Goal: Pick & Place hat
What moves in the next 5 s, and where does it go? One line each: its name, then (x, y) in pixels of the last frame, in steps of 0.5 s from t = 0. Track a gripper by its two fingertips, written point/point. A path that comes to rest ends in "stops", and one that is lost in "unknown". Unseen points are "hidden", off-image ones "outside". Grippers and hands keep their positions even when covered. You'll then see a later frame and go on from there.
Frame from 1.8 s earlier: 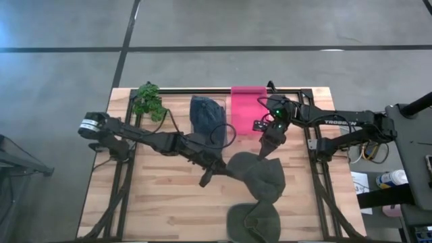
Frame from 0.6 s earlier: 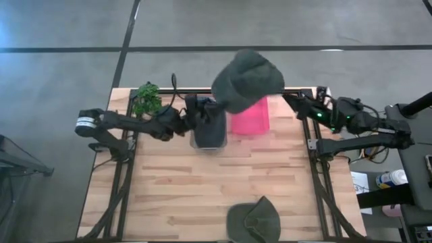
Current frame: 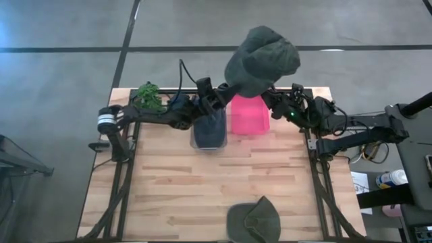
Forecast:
dark green baseball cap: (261, 61) (257, 46) (265, 51) (272, 53) (272, 64) (263, 75) (253, 88) (247, 99) (251, 103) (254, 107) (261, 106)
pink plastic container: (250, 111) (250, 111) (250, 111) (250, 111) (250, 111) (250, 111) (250, 111) (251, 111) (254, 111) (256, 111) (262, 111)
robot's left gripper: (239, 85)/(239, 85) (236, 71)/(236, 71) (242, 72)/(242, 72) (249, 73)/(249, 73) (255, 80)/(254, 80) (243, 113)/(245, 115) (208, 112)/(209, 116) (197, 114)/(198, 117) stops
robot's right gripper: (258, 89)/(258, 88) (259, 89)/(259, 88) (260, 85)/(261, 82) (261, 82)/(262, 80) (264, 78)/(264, 78) (260, 87)/(260, 87) (247, 101)/(247, 101) (240, 109)/(240, 109) (245, 112)/(245, 113) (250, 117)/(254, 119) (262, 119)/(267, 120)

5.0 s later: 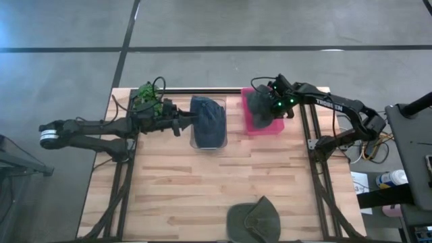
dark green baseball cap: (261, 107) (269, 100) (255, 103) (252, 104) (252, 104) (253, 105) (247, 103) (246, 104) (248, 107) (249, 108) (250, 110)
pink plastic container: (262, 111) (262, 111) (262, 111) (262, 111) (262, 111) (262, 111) (257, 111) (253, 111) (252, 111) stops
robot's right gripper: (262, 118)/(267, 119) (269, 115)/(276, 114) (256, 117)/(259, 118) (257, 113)/(259, 113) (248, 108)/(254, 107) (243, 117)/(249, 116) (247, 114)/(247, 114) (250, 106)/(250, 106) (253, 114)/(253, 115) (257, 120)/(259, 122) (261, 122)/(264, 125)

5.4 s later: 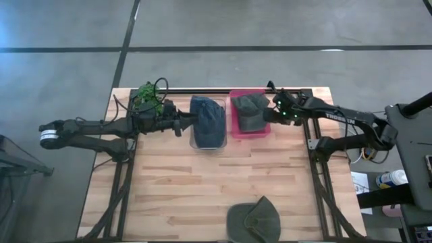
dark green baseball cap: (250, 111) (248, 110) (245, 108) stops
dark green baseball cap: (254, 221) (254, 221) (254, 221) (254, 221) (254, 221) (254, 221) (254, 221) (248, 213) (245, 208) stops
robot's left gripper: (197, 114)/(198, 117) (197, 114)/(198, 116) (197, 113)/(198, 116) (205, 126)/(206, 131) (217, 159)/(216, 167) (223, 189)/(223, 197) (223, 203)/(224, 211) (222, 205)/(222, 213) (224, 208)/(223, 216) (233, 204)/(232, 212) (233, 201)/(233, 209)
robot's right gripper: (269, 121)/(275, 122) (257, 117)/(262, 116) (263, 111)/(267, 110) (260, 159)/(263, 156) (262, 200)/(265, 196) (272, 241)/(274, 235) outside outside/(261, 237) (245, 225)/(247, 219) (248, 218)/(248, 214) (263, 235)/(264, 229)

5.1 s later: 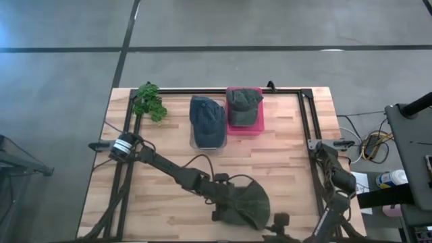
dark green baseball cap: (246, 205) (246, 207) (246, 207) (250, 209) (254, 211) (257, 212) (258, 212) (260, 213) (262, 215) (265, 216) (268, 217)
robot's left gripper: (233, 201)/(233, 208) (221, 199)/(221, 207) (226, 205)/(226, 213) (238, 211)/(238, 219) (246, 208)/(245, 216) (236, 207)/(235, 215) (238, 209)/(237, 217) (239, 213)/(239, 220) (248, 219)/(248, 226) (262, 209)/(261, 219) (247, 189)/(247, 199)
robot's right gripper: (263, 235)/(264, 227) (256, 234)/(259, 222) (252, 232)/(255, 221) (259, 223)/(265, 212) outside/(269, 234) (259, 240)/(262, 228) outside/(264, 233) outside/(264, 232) (261, 226)/(263, 217) (272, 215)/(272, 215) (274, 215)/(274, 215)

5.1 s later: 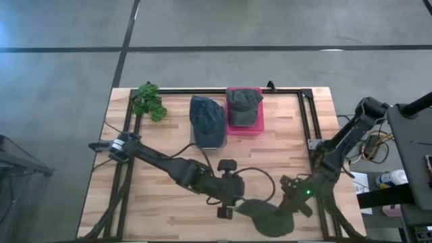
dark green baseball cap: (269, 217) (269, 216) (265, 214) (258, 213) (250, 212) (249, 212) (251, 213) (252, 212) (265, 197) (278, 182) (275, 132)
robot's left gripper: (243, 188)/(243, 198) (242, 198)/(241, 207) (246, 198)/(244, 205) (246, 199)/(245, 202) (236, 201)/(236, 202) (233, 205)/(233, 205) (237, 205)/(237, 205) (234, 212)/(233, 213) (241, 219)/(241, 220) (261, 187)/(261, 187) (256, 132)/(256, 132)
robot's right gripper: (275, 215)/(275, 214) (275, 216)/(275, 215) (273, 212)/(273, 211) (268, 202)/(268, 201) (268, 201)/(267, 199) (266, 191)/(268, 186) (264, 196)/(266, 191) (268, 208)/(269, 203) (269, 220)/(269, 215) (273, 233)/(272, 227) (272, 190)/(271, 182)

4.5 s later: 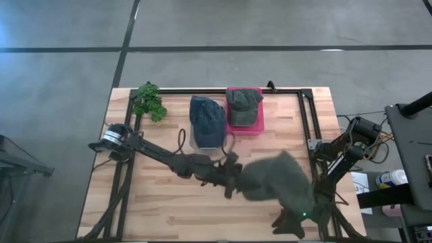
dark green baseball cap: (278, 182) (275, 132) (272, 98) (271, 86) (271, 92) (273, 100) (275, 120) (270, 155) (264, 171) (264, 176) (262, 179)
robot's left gripper: (261, 187)/(261, 187) (256, 132)/(256, 132) (252, 100)/(252, 100) (249, 89)/(248, 89) (251, 97)/(251, 97) (257, 106)/(257, 107) (248, 124)/(248, 124) (243, 116)/(242, 117) (251, 142)/(249, 143) (255, 147)/(253, 149) (262, 138)/(262, 139)
robot's right gripper: (273, 233)/(272, 227) (272, 190)/(271, 182) (284, 133)/(286, 126) (276, 118)/(277, 110) (269, 118)/(269, 111) (262, 121)/(262, 120) (271, 134)/(271, 133) (279, 176)/(279, 176) (277, 190)/(277, 190) (277, 191)/(276, 191) (274, 194)/(274, 194)

